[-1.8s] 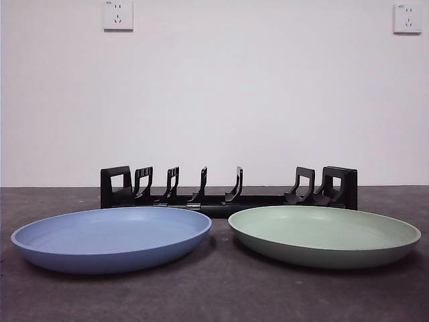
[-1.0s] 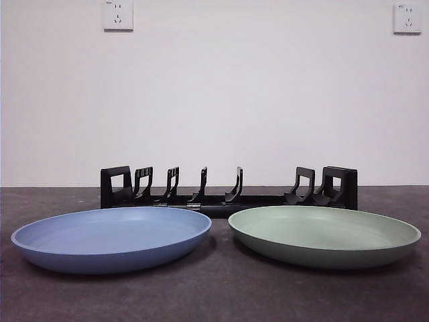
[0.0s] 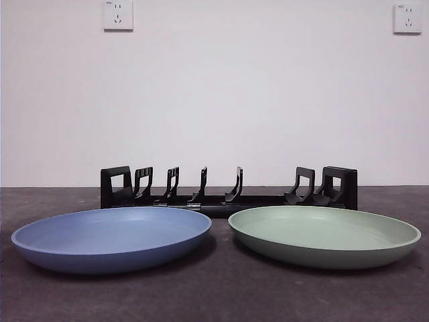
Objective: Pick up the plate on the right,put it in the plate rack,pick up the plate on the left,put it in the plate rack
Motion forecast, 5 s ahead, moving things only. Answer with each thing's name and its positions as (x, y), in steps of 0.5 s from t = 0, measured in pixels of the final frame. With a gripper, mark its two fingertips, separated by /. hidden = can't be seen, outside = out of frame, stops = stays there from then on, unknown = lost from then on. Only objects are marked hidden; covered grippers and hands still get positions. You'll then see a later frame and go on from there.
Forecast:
green plate: (324, 237) (324, 237) (324, 237) (324, 237) (324, 237) (324, 237) (323, 237) (317, 215) (311, 115) (296, 38) (282, 17)
left gripper: outside outside outside outside outside outside outside outside outside (155, 3)/(161, 0) (167, 25)/(180, 0)
right gripper: outside outside outside outside (373, 193)/(427, 206) (380, 224)/(419, 235) (385, 230)/(407, 234) (383, 207)/(391, 210) (378, 108)/(386, 112) (376, 36)/(382, 42) (374, 18)/(379, 26)

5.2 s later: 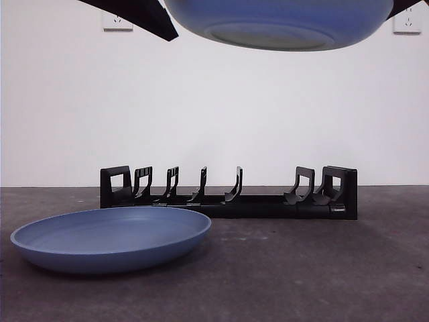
green plate: (278, 17) (281, 18) (276, 18) (249, 18) (218, 34) (184, 62) (172, 102) (165, 142) (163, 152) stops
left gripper: (174, 38)/(191, 0) (190, 17)/(195, 2) (196, 14)/(197, 6) (195, 16)/(196, 8) (201, 18)/(200, 13) (188, 41)/(186, 37) (181, 82)/(179, 78) (178, 123)/(176, 120) (182, 129)/(165, 132) (176, 91)/(161, 97) outside
right gripper: (372, 18)/(377, 26) (374, 20)/(379, 27) (362, 11)/(370, 28) (350, 1)/(343, 43) (342, 0)/(335, 2) outside outside outside outside outside (310, 8)/(322, 42)

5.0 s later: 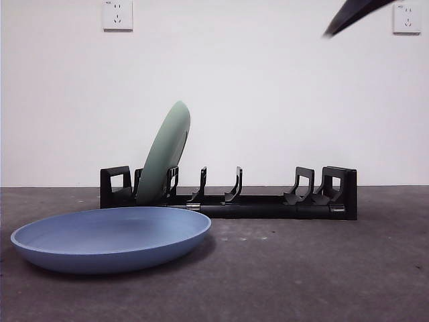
blue plate: (111, 240) (111, 240) (111, 240) (124, 206) (155, 120) (222, 40) (243, 21) (241, 20) (241, 18) (254, 19) (248, 52)
left gripper: outside outside outside outside outside (105, 25)/(124, 0) (130, 36)/(147, 0) (141, 36)/(148, 14) (149, 30)/(149, 20) outside (263, 37)/(259, 35)
right gripper: (315, 0)/(326, 36) (199, 177)/(239, 195) (188, 219)/(218, 226) (209, 192)/(217, 196) (241, 103)/(249, 107) (323, 29)/(329, 36) (347, 12)/(353, 20) (345, 12)/(351, 19) (339, 11)/(345, 19) outside outside

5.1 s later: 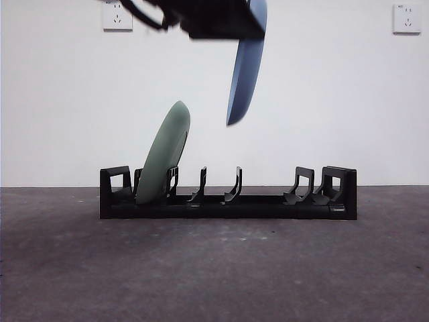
blue plate: (247, 58) (226, 123) (224, 151) (231, 156) stops
left gripper: (263, 37)/(259, 35) (243, 111)/(239, 108) (241, 139)/(237, 137) (249, 138)/(236, 139) (261, 135)/(244, 138) (255, 87)/(238, 92) outside outside outside outside outside

